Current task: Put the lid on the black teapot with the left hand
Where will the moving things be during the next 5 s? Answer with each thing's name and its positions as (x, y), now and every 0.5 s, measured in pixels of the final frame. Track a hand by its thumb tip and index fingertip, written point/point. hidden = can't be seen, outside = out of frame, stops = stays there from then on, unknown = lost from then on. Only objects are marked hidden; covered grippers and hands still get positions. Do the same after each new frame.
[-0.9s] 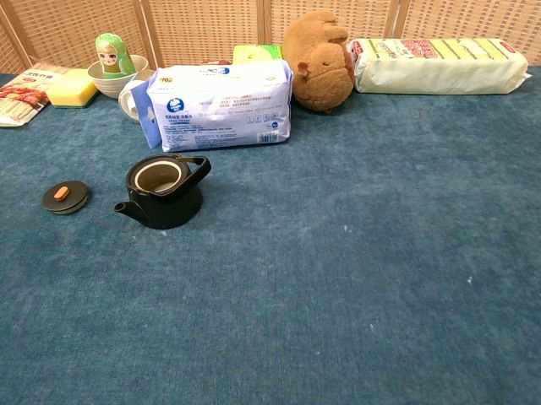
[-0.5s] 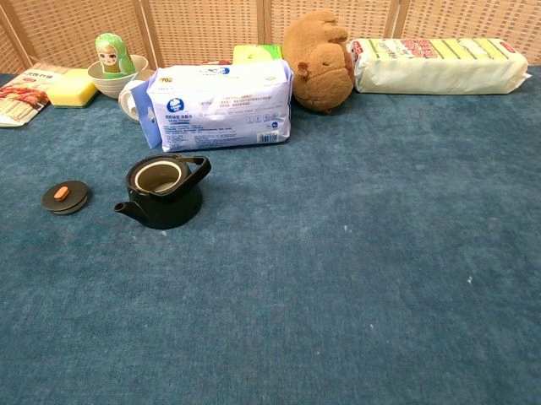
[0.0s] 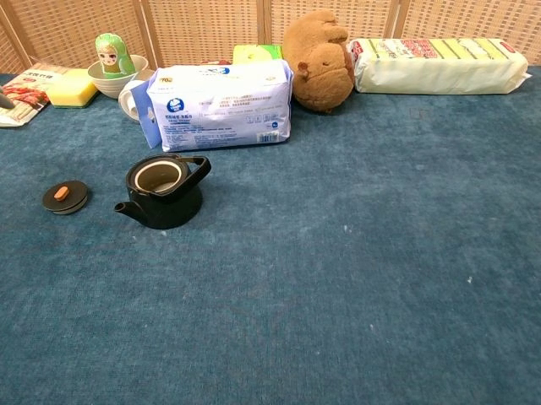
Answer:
black teapot lid with orange knob: (65, 197) (65, 197) (65, 197) (65, 197) (65, 197) (65, 197) (65, 197) (63, 197) (59, 191) (70, 165) (115, 141)
silver five-fingered robot hand: (0, 162)/(13, 107) (15, 193)/(57, 135) (38, 211)/(83, 156) (56, 221)/(98, 172) (50, 222)/(95, 174) (52, 219)/(93, 175) (52, 217)/(88, 183) (52, 217)/(86, 185) (46, 210)/(83, 178) (54, 183)/(95, 152) (97, 159)/(142, 130)

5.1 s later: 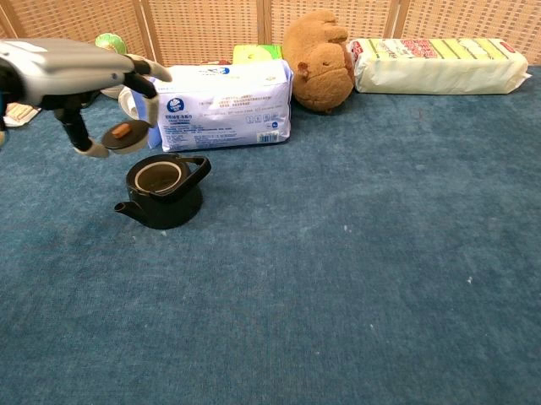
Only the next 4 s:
black teapot lid with orange knob: (126, 137) (154, 158) (157, 166) (156, 168) (156, 173) stops
silver five-fingered robot hand: (107, 154)/(153, 126) (134, 174)/(180, 149) (138, 182)/(184, 156) (136, 183)/(182, 158) (133, 180)/(174, 152) (134, 165)/(183, 127) (158, 171)/(209, 132) (164, 180)/(213, 141) (161, 182)/(208, 143)

